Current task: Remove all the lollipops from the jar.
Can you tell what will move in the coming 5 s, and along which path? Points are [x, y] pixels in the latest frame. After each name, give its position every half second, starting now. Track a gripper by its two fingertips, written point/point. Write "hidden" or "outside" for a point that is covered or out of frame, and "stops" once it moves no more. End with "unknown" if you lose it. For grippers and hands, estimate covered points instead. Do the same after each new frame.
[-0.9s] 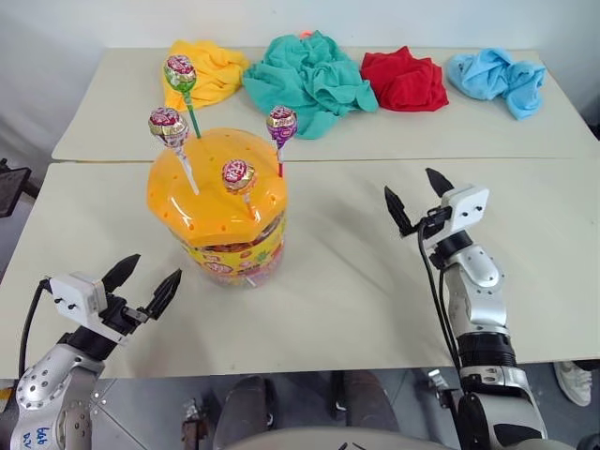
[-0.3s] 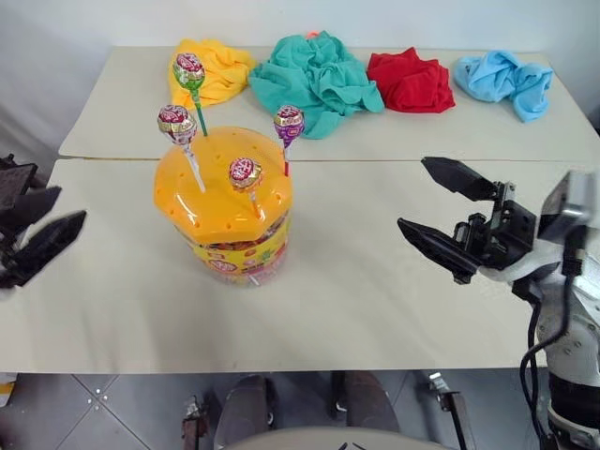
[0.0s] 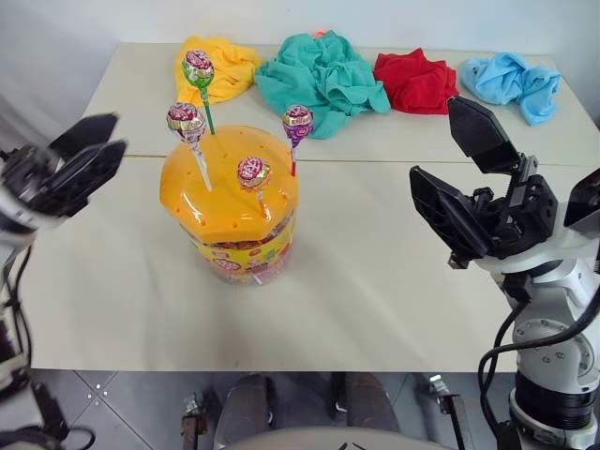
green lollipop: [201, 83] [198, 81] [149, 45] [89, 149] [78, 269] [87, 244] hidden hidden [66, 223] [72, 219] [71, 219]
pink and white lollipop: [190, 138] [192, 138] [184, 139] [182, 140] [183, 138] [189, 136] [183, 139] [146, 99] [28, 39] [66, 221] [87, 295]
purple lollipop: [296, 133] [296, 133] [291, 133] [291, 133] [291, 132] [297, 133] [288, 132] [287, 131] [278, 132] [287, 133] [285, 134]
orange lollipop: [255, 181] [255, 179] [255, 178] [256, 176] [256, 176] [257, 176] [251, 177] [248, 177] [238, 181] [248, 178] [246, 178]
left gripper: [118, 114]/[127, 142] [180, 108]/[186, 122] [161, 64]/[166, 69] [104, 163]/[108, 166] [97, 277]/[99, 280] [85, 209]/[97, 234] [183, 164]/[184, 206] [178, 128]/[180, 152] [67, 58]/[73, 63] [80, 237]/[84, 240] [94, 281]/[101, 292]
right gripper: [412, 168]/[449, 98] [395, 171]/[440, 108] [381, 185]/[426, 118] [363, 258]/[379, 181] [357, 305]/[354, 230] [412, 214]/[432, 138] [401, 232]/[426, 153] [380, 249]/[402, 162] [357, 274]/[370, 169] [351, 293]/[350, 214] [334, 268]/[335, 202]

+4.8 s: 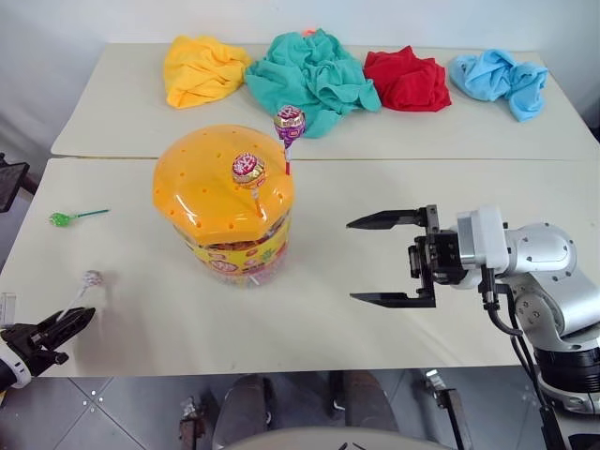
green lollipop: [74, 217] [65, 222] [61, 225] [63, 223] [60, 226] [60, 226] [61, 225] [60, 225] [61, 224] [57, 227] [52, 233]
pink and white lollipop: [82, 292] [93, 300] [99, 305] [99, 304] [98, 306] [98, 305] [99, 304] [98, 305] [97, 306] [96, 308] [94, 313]
purple lollipop: [289, 133] [281, 134] [277, 133] [281, 128] [381, 180] [454, 249] hidden hidden hidden [460, 265] [455, 264]
orange lollipop: [249, 177] [241, 180] [236, 182] [238, 181] [236, 184] [232, 183] [233, 181] [236, 181] [276, 142] [402, 186] [465, 238]
left gripper: [91, 307]/[96, 309] [98, 242]/[110, 266] [97, 202]/[112, 239] [85, 197]/[97, 237] [109, 223]/[118, 267] [120, 240]/[133, 281] [105, 233]/[117, 273] [89, 228]/[94, 268] [79, 214]/[82, 258] [116, 237]/[115, 285] [153, 265]/[150, 316]
right gripper: [350, 294]/[346, 226] [311, 228]/[318, 166] [280, 178]/[290, 133] [260, 156]/[263, 141] [361, 195]/[364, 189] [414, 254]/[414, 226] [346, 258]/[341, 207] [247, 242]/[236, 181] [250, 184]/[247, 161] [384, 207]/[386, 201] [459, 258]/[463, 242]

